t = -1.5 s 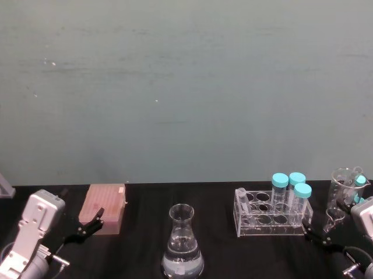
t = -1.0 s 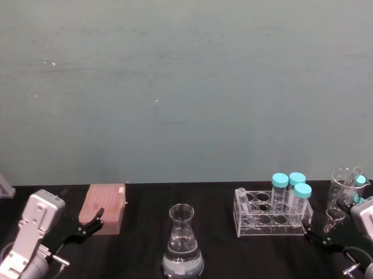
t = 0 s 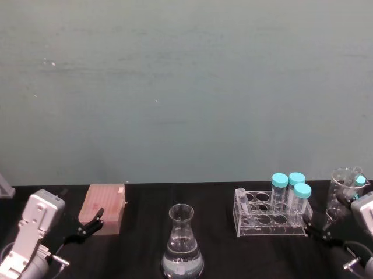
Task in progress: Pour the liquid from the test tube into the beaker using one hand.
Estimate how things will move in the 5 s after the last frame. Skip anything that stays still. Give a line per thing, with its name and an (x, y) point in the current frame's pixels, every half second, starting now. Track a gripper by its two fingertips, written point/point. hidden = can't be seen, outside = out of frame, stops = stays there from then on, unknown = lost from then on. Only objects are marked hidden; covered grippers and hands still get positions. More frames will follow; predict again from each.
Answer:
right gripper: (304, 216)/(337, 195) (283, 207)/(314, 183) (261, 199)/(291, 171) (249, 195)/(276, 169) (240, 195)/(265, 171) (234, 200)/(257, 174) (229, 204)/(251, 178) (227, 206)/(249, 180) (227, 208)/(248, 182) stops

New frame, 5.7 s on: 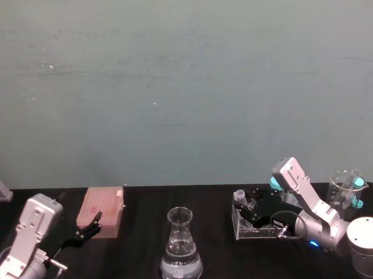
clear uncapped test tube: (245, 209) (247, 209) (247, 206) (245, 197) (240, 188) (236, 179) (228, 175) (217, 177) (208, 181) (205, 184) (203, 186)
right gripper: (235, 203)/(245, 192) (238, 202)/(247, 196) (238, 200)/(247, 193) (234, 191)/(244, 183) (229, 182)/(239, 174) (224, 173)/(234, 165) (214, 171)/(222, 161) (202, 177)/(207, 166) (195, 185)/(198, 173) (194, 189)/(195, 178) (195, 192)/(194, 182)

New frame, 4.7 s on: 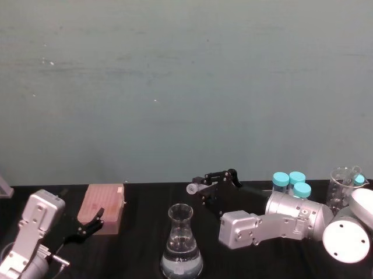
clear uncapped test tube: (204, 185) (202, 187) (201, 186) (200, 186) (198, 186) (198, 186) (198, 186) (197, 184) stops
right gripper: (194, 191)/(194, 180) (195, 192)/(194, 184) (195, 193)/(192, 185) (194, 194)/(190, 186) (194, 195)/(188, 187) stops

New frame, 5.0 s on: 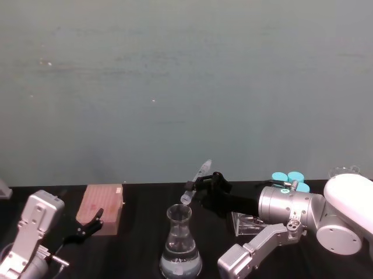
clear uncapped test tube: (196, 182) (197, 180) (201, 178) (221, 165) (240, 167) (245, 173) (247, 183) (247, 190) (248, 197) (248, 198) (246, 200)
right gripper: (195, 192)/(186, 185) (196, 190)/(187, 184) (197, 187)/(190, 180) (209, 167)/(211, 156) (228, 160)/(237, 152) (236, 166)/(247, 160) (238, 176)/(250, 170) (238, 183)/(250, 177) (238, 190)/(249, 183) (238, 191)/(249, 185) (235, 193)/(249, 181)

